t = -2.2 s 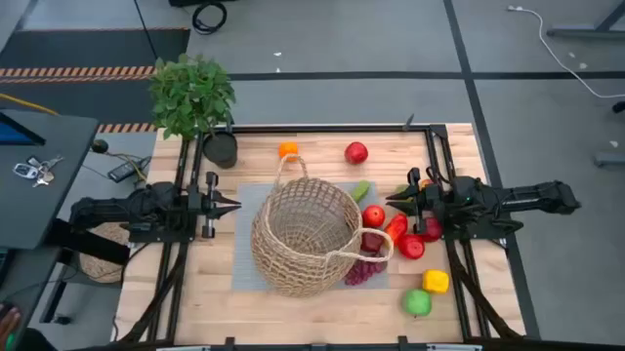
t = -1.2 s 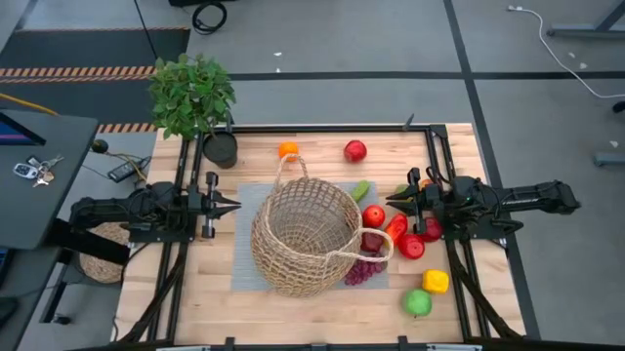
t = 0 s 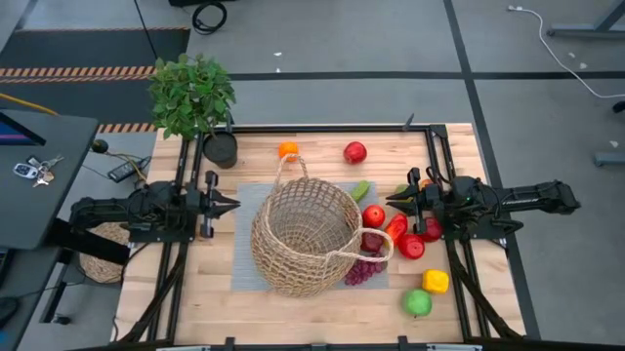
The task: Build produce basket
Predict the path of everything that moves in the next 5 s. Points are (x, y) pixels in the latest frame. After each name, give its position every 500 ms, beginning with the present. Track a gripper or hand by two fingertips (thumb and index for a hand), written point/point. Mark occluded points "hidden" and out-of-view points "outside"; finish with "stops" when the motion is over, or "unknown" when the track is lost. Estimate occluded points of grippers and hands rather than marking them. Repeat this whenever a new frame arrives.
left gripper: (240, 202)/(240, 205) (224, 160)/(226, 162) (237, 154)/(239, 156) (257, 151)/(259, 153) (277, 137)/(279, 141) (284, 137)/(291, 148) (278, 137)/(283, 152) (282, 141)/(280, 157) (286, 141)/(283, 158) stops
human hand: outside outside outside outside outside outside outside (247, 346)/(242, 332) (254, 344)/(251, 326) (259, 344)/(254, 329) (261, 345)/(256, 332)

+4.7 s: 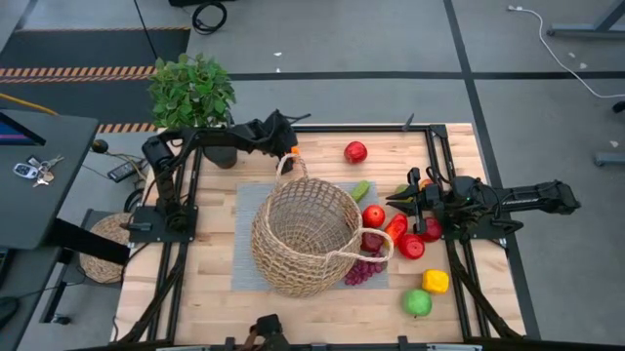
orange fruit: (289, 150) (289, 149) (299, 119) (320, 120) (331, 155) (331, 171) (329, 164) (325, 162) (325, 163) (330, 183) (329, 203)
left gripper: (289, 142)/(287, 159) (289, 141)/(288, 157) (298, 110)/(298, 127) (323, 105)/(326, 129) (338, 141)/(339, 167) (343, 169)/(325, 177) (340, 157)/(325, 175) (329, 149)/(331, 168) (325, 146)/(335, 167) (336, 169)/(337, 191) (337, 192)/(331, 213)

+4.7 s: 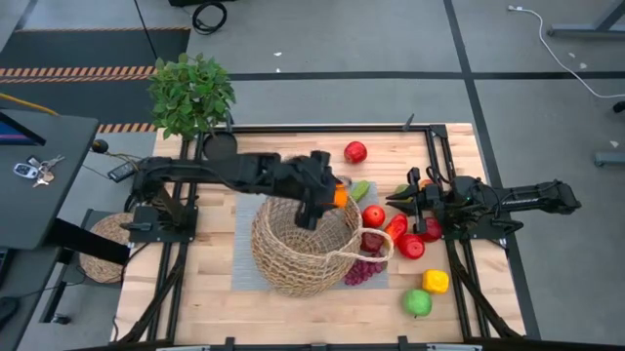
orange fruit: (334, 195) (325, 208) (320, 217) (320, 220) stops
left gripper: (343, 183)/(339, 206) (332, 199)/(325, 219) (326, 208)/(317, 227) (327, 209)/(316, 229) (331, 201)/(319, 223) (350, 161)/(342, 181) (347, 130)/(342, 151) (328, 117)/(325, 138) (298, 153)/(301, 167) (273, 170)/(275, 182) (260, 179)/(261, 191)
right gripper: (386, 198)/(386, 204) (386, 198)/(386, 204) (386, 198)/(386, 204) (386, 198)/(386, 204) (386, 198)/(386, 204) (386, 198)/(386, 204) (386, 198)/(386, 204) (386, 198)/(386, 204) (386, 198)/(386, 204) (396, 159)/(395, 163) (390, 168)/(389, 173)

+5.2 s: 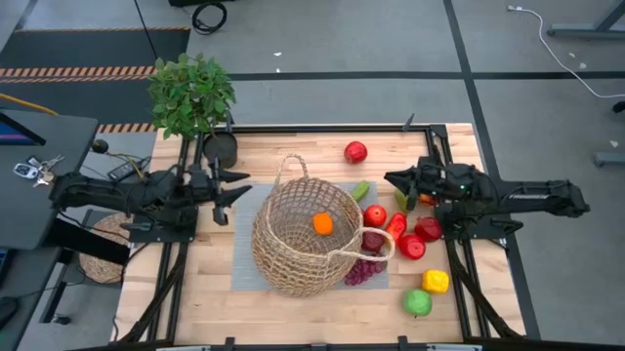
red pomegranate: (355, 152) (355, 152) (355, 152) (355, 152) (355, 152) (355, 152) (354, 150) (352, 145) (342, 153) (325, 186) (318, 201)
left gripper: (250, 175)/(252, 186) (244, 178)/(246, 188) (243, 185)/(245, 195) (248, 196)/(249, 206) stops
right gripper: (386, 173)/(384, 177) (381, 166)/(374, 177) (374, 156)/(363, 172) (366, 145)/(353, 163) (360, 143)/(351, 160) (358, 144)/(352, 161) (357, 140)/(349, 159) (355, 133)/(343, 154) (348, 140)/(332, 163) (329, 171)/(320, 198) (316, 188)/(319, 214)

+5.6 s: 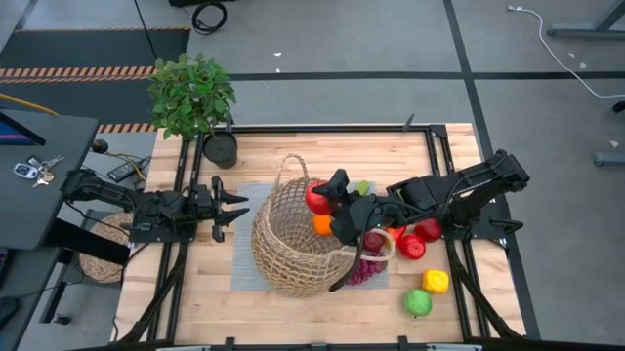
red pomegranate: (320, 198) (307, 209) (300, 203) (296, 186) (301, 193) (305, 213) (299, 222) (293, 232) (281, 237) (276, 237) (275, 236)
right gripper: (312, 190)/(325, 210) (305, 194)/(308, 224) (301, 186)/(296, 218) (299, 172)/(289, 198) (303, 180)/(292, 203) (306, 202)/(299, 223) (301, 211)/(295, 232) (296, 217)/(293, 241) (301, 203)/(297, 228) (328, 183)/(322, 203) (358, 173)/(352, 193)

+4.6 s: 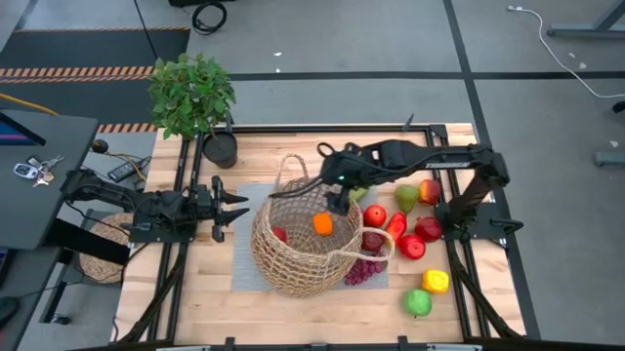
green cucumber: (357, 193) (357, 193) (357, 193) (357, 193) (357, 193) (357, 193) (353, 186) (348, 170) (354, 134) (355, 126) (351, 140)
right gripper: (334, 178)/(328, 198) (364, 172)/(357, 192) (373, 172)/(369, 192) (367, 176)/(368, 195) (360, 180)/(366, 197) (358, 184)/(364, 197) (358, 178)/(361, 189) (355, 161)/(359, 172) (362, 135)/(356, 147) (365, 130)/(351, 144) (358, 138)/(347, 152)

